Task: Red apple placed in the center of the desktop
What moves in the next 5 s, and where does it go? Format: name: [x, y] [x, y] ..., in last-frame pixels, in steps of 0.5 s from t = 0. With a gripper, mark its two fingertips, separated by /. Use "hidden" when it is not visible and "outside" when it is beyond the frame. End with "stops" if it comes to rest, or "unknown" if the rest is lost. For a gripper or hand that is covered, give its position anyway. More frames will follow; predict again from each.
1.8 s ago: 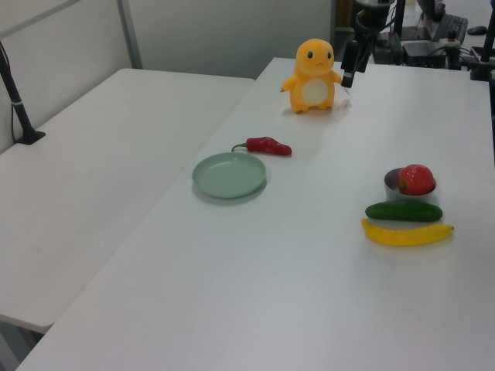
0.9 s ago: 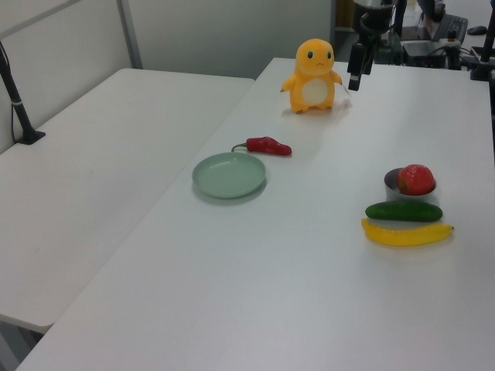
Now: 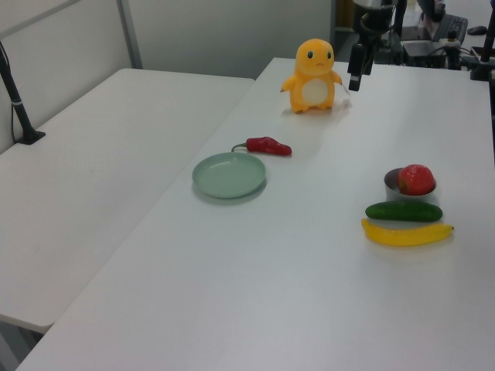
gripper: [365, 75]/[354, 90] [365, 76]/[354, 90] [381, 87]/[371, 103] [409, 108]/[412, 126] [423, 128]/[437, 144] [417, 147]/[432, 164] [411, 160]/[427, 178] [410, 165]/[427, 183] [411, 167]/[427, 183] [413, 170]/[425, 182] [411, 167]/[423, 179]

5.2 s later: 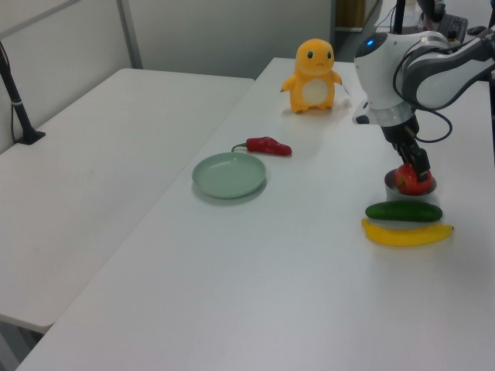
red apple: [413, 179] [417, 172] [403, 152] [357, 138] [336, 156] [338, 163] [334, 166] [335, 168] stops
gripper: [410, 166]/[423, 179] [414, 159]/[427, 171] [402, 140]/[414, 153] [360, 125]/[367, 138] [340, 145]/[342, 158] [341, 151]/[345, 166] [340, 147]/[346, 167] [339, 134]/[341, 154] [353, 87]/[345, 102] [356, 67]/[341, 78] [369, 64]/[355, 76]

